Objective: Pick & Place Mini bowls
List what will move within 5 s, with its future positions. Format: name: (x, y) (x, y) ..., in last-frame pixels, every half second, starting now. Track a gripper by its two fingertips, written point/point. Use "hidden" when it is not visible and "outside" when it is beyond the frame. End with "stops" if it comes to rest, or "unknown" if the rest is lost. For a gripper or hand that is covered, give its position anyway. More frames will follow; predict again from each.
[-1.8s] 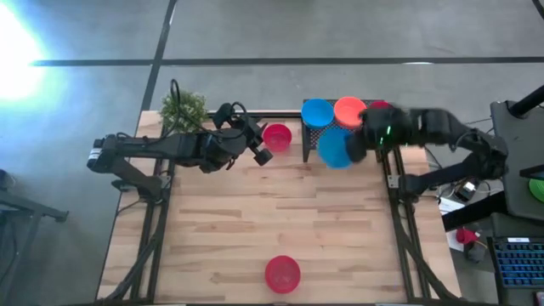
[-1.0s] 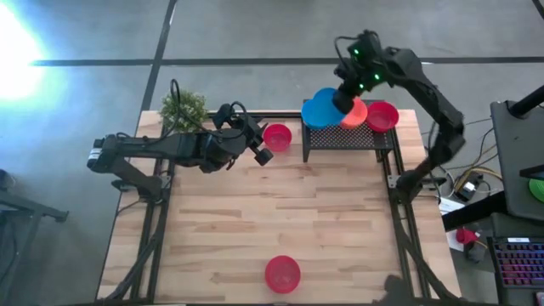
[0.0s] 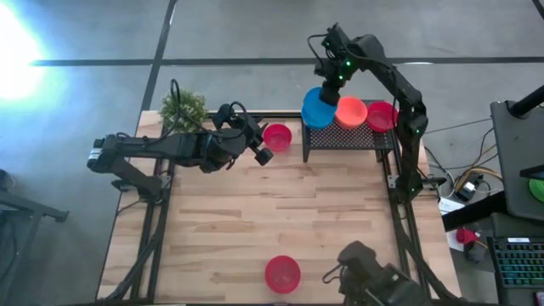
robot's left gripper: (262, 117)/(266, 121) (262, 117)/(266, 121) (262, 117)/(266, 121) (262, 117)/(266, 121) (261, 117)/(265, 121) (261, 118)/(265, 121) (260, 125)/(264, 127) (258, 135)/(262, 137) (261, 134)/(264, 136) (263, 136)/(266, 137) (264, 139)/(268, 140)
robot's right gripper: (322, 93)/(322, 93) (321, 96)/(321, 96) (320, 97)/(321, 96) (322, 95)/(324, 89) (345, 91)/(347, 84) (361, 124)/(360, 116) (359, 127)/(358, 120) (357, 129)/(356, 123) stops

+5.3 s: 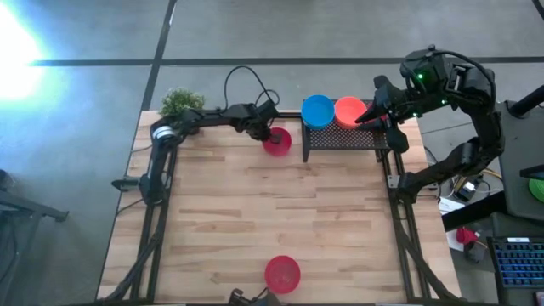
crimson bowl: (276, 142) (275, 131) (286, 123) (292, 117) (292, 115) (291, 114) (292, 113) (293, 112) (293, 117) (323, 111) (370, 99)
robot's left gripper: (265, 137)/(266, 137) (262, 123)/(262, 123) (275, 112)/(275, 112) (275, 101)/(275, 101) (276, 101)/(276, 101) (277, 101)/(277, 101) (277, 102)/(277, 102) (279, 103)/(279, 103) (278, 103)/(283, 107) (276, 107)/(282, 112) (276, 108)/(282, 112)
robot's right gripper: (357, 129)/(356, 124) (357, 129)/(356, 125) (353, 138)/(352, 134) (332, 120)/(332, 115) (315, 118)/(316, 112) (307, 114)/(310, 104) (301, 110)/(304, 102) (303, 103)/(304, 102) (303, 104)/(303, 104) (331, 95)/(331, 95) (381, 93)/(381, 93)

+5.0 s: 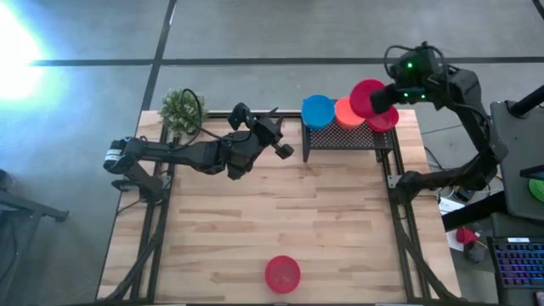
crimson bowl: (370, 99) (369, 97) (379, 109) (397, 111) (399, 118) (399, 119) (395, 111) (390, 109) (387, 110) (384, 113) (383, 117)
robot's right gripper: (381, 93)/(381, 93) (382, 93)/(382, 93) (392, 105)/(392, 105) (408, 112)/(409, 112) (411, 125)/(411, 125) (410, 126)/(410, 127) (404, 119)/(404, 119) (401, 118)/(401, 119) (398, 120)/(399, 120) (397, 120)/(399, 121) (395, 109)/(401, 113)

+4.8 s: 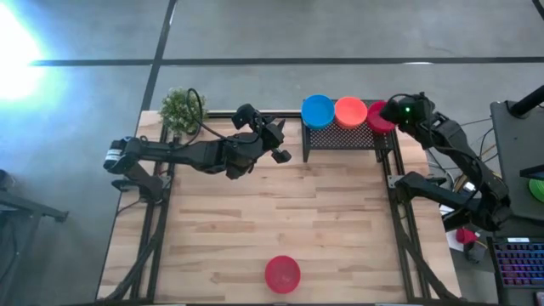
robot's left gripper: (279, 112)/(283, 117) (274, 111)/(279, 116) (249, 117)/(254, 122) (259, 149)/(262, 155) (269, 191)/(270, 197) (263, 225)/(262, 231) (268, 246)/(269, 251) (274, 257)/(275, 262) (277, 254)/(278, 259) (277, 257)/(278, 262) (281, 263)/(282, 265)
robot's right gripper: (394, 114)/(399, 117) (394, 105)/(397, 106) (389, 110)/(389, 110) (366, 134)/(366, 134) (367, 145)/(367, 145) (367, 146)/(367, 146) (368, 151)/(368, 151) stops

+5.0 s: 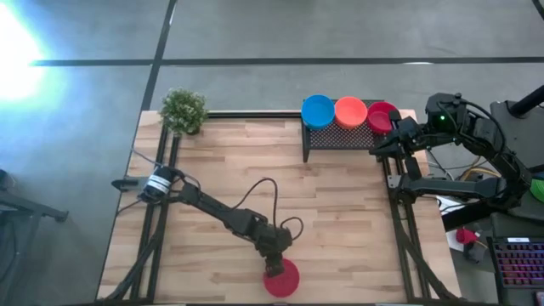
crimson bowl: (281, 278) (284, 216) (288, 154) (290, 125) (297, 120) (299, 119) (298, 118) (300, 122) (312, 120) (346, 107) (375, 103)
robot's left gripper: (281, 263)/(282, 265) (289, 239)/(289, 239) (273, 140)/(273, 140) (269, 116)/(269, 116) (278, 112)/(278, 112) (281, 111)/(281, 111) (282, 113)/(282, 113) (285, 114)/(287, 115) (287, 115)/(295, 120) stops
robot's right gripper: (369, 153)/(368, 153) (369, 153)/(368, 153) (363, 142)/(363, 141) (344, 126)/(344, 125) (327, 126)/(327, 125) (315, 117)/(316, 111) (308, 111)/(309, 105) (309, 108)/(309, 108) (314, 108)/(314, 108) (357, 95)/(357, 95) (395, 97)/(395, 97)

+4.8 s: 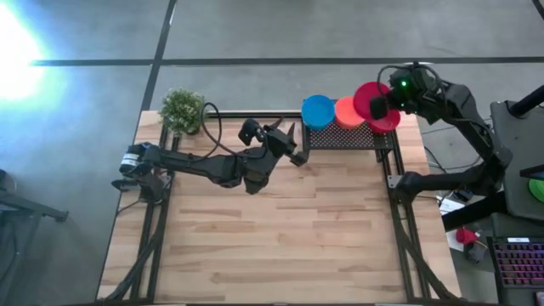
crimson bowl: (373, 101) (377, 105) (380, 108) (383, 112) (383, 112) (383, 113) (381, 116) (380, 118) stops
robot's left gripper: (283, 116)/(292, 121) (283, 116)/(292, 122) (284, 116)/(293, 122) (284, 116)/(293, 122) (284, 116)/(293, 122) (284, 116)/(293, 122) (286, 117)/(295, 123) (287, 117)/(295, 123) (280, 110)/(284, 113) (264, 115)/(264, 115) (240, 134)/(240, 134)
robot's right gripper: (386, 95)/(386, 95) (403, 97)/(403, 97) (401, 102)/(401, 102) (400, 106)/(400, 106) (396, 107)/(400, 106) (394, 108)/(400, 106) (393, 109)/(398, 107) (392, 108)/(398, 107) (407, 102)/(407, 102) (413, 120)/(413, 120) (428, 147)/(428, 147)

